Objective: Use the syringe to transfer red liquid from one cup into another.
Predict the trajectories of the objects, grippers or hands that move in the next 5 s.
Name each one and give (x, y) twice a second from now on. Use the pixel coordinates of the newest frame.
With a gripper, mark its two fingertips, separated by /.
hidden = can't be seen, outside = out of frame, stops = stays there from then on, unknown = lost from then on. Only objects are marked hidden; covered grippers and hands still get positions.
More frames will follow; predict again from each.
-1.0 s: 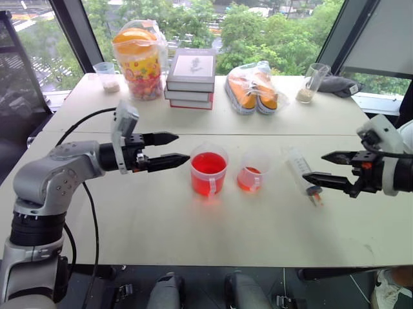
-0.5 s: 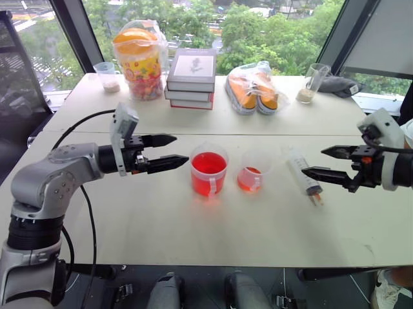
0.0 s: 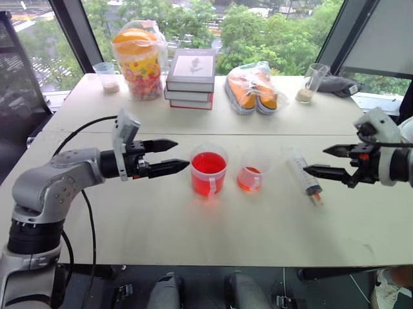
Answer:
large clear syringe: (303, 173) (303, 173) (303, 173) (303, 162) (281, 110) (228, 82) (212, 138) (210, 141) (213, 140) (215, 137) (213, 136)
left gripper: (179, 144)/(190, 163) (187, 143)/(199, 163) (192, 144)/(204, 164) (191, 143)/(204, 164) (185, 132)/(197, 153) (183, 115)/(195, 136) (190, 113)/(200, 136) (210, 114)/(217, 136) (220, 111)/(225, 117) (221, 106)/(226, 111) (221, 102)/(226, 110)
right gripper: (323, 151)/(303, 169) (307, 158)/(295, 169) (292, 165)/(288, 169) (293, 153)/(288, 158) (275, 104)/(268, 109) (230, 73)/(213, 80) (216, 128)/(200, 137) (213, 131)/(197, 141) (217, 131)/(200, 141) stops

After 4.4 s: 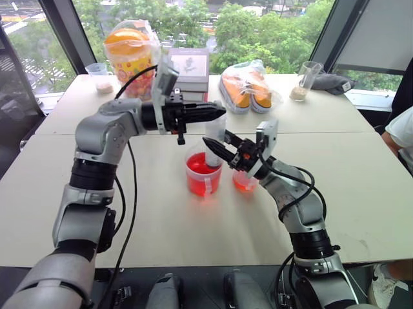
large clear syringe: (215, 138) (213, 136) (212, 135) (211, 133) (215, 124) (247, 124) (264, 127) (263, 130) (264, 132) (265, 134) (266, 129)
left gripper: (221, 106)/(226, 111) (221, 103)/(226, 110) (220, 99)/(225, 109) (217, 96)/(225, 116) (193, 104)/(204, 128) (212, 95)/(222, 119) (242, 84)/(253, 109) (272, 93)/(283, 114) (277, 94)/(280, 99) (274, 97)/(278, 103) (266, 91)/(273, 101)
right gripper: (218, 129)/(202, 138) (217, 129)/(201, 138) (215, 130)/(199, 139) (215, 130)/(198, 139) (218, 118)/(202, 130) (251, 119)/(233, 127) (269, 121)/(251, 129) (267, 124)/(249, 132) (268, 125)/(249, 133) (270, 124)/(251, 132) (271, 118)/(252, 126)

